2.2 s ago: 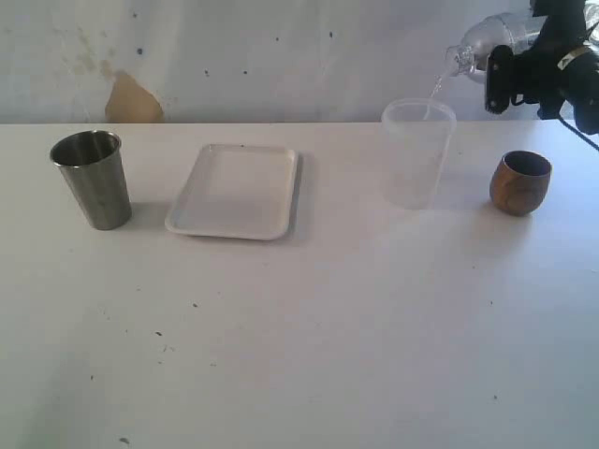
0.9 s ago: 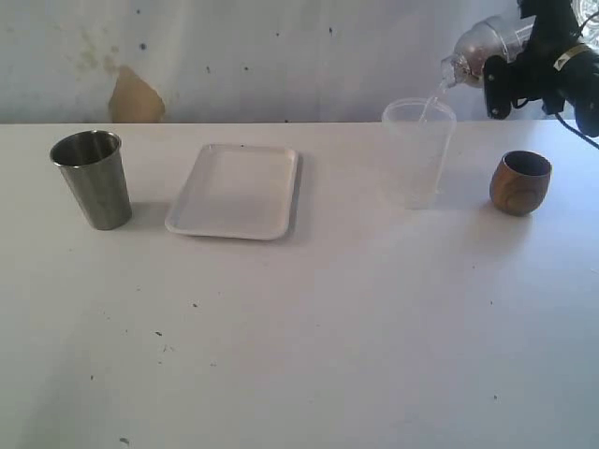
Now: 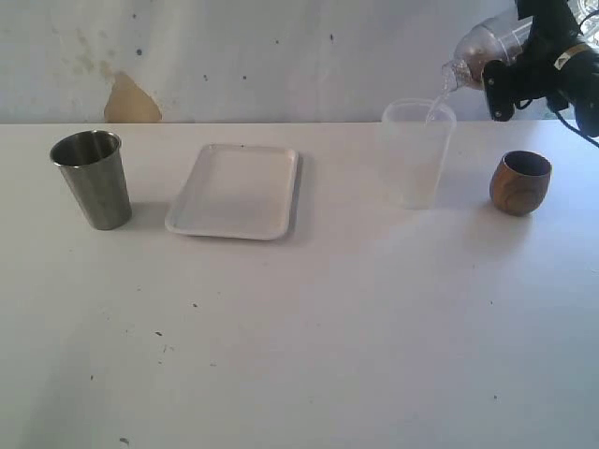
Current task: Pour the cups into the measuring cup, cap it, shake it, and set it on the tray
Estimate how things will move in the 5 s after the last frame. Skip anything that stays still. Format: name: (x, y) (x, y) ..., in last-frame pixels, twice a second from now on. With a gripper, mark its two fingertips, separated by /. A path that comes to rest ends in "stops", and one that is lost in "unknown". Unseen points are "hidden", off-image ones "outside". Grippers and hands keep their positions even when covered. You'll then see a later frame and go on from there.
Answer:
robot's right gripper: (532, 54)/outside (533, 51)/outside (533, 51)/outside (531, 50)/outside (529, 50)/outside (531, 49)/outside (531, 49)/outside (532, 37)/outside stops

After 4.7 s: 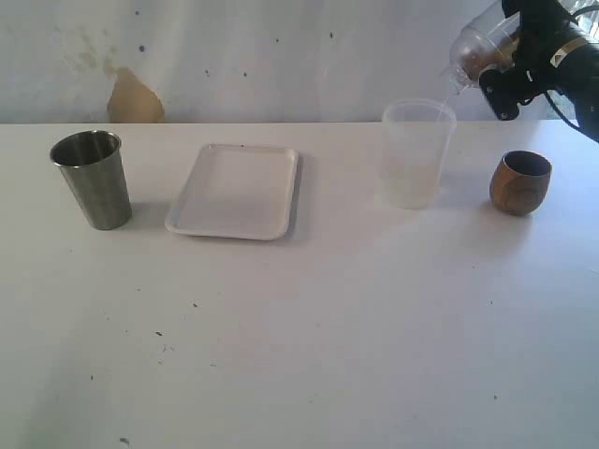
clear plastic shaker with brown pieces: (504, 34) (504, 34) (504, 34) (504, 34) (504, 34) (504, 34) (502, 29) (464, 14) (408, 25) (335, 77) (261, 129)
robot's right gripper: (530, 36)/outside (530, 36)/outside (530, 36)/outside (530, 36)/outside (530, 36)/outside (530, 36)/outside (523, 39)/outside outside (330, 19)/(382, 8) (200, 114)/(250, 95) (205, 172)/(249, 150)

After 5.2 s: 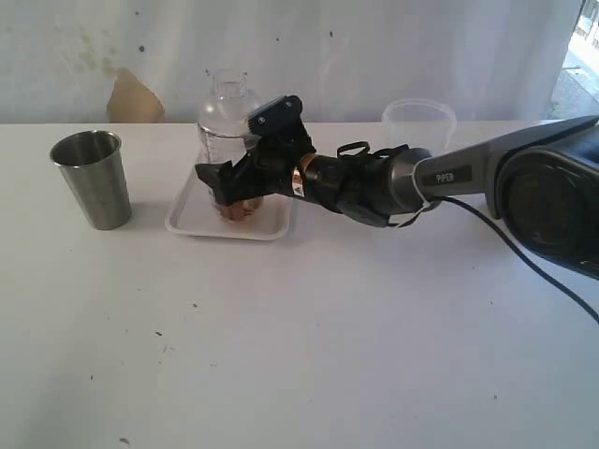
robot's right gripper: (201, 167)/(245, 142) (207, 162)/(256, 139) (204, 149)/(255, 124) (197, 90)/(254, 64) outside outside outside outside stops

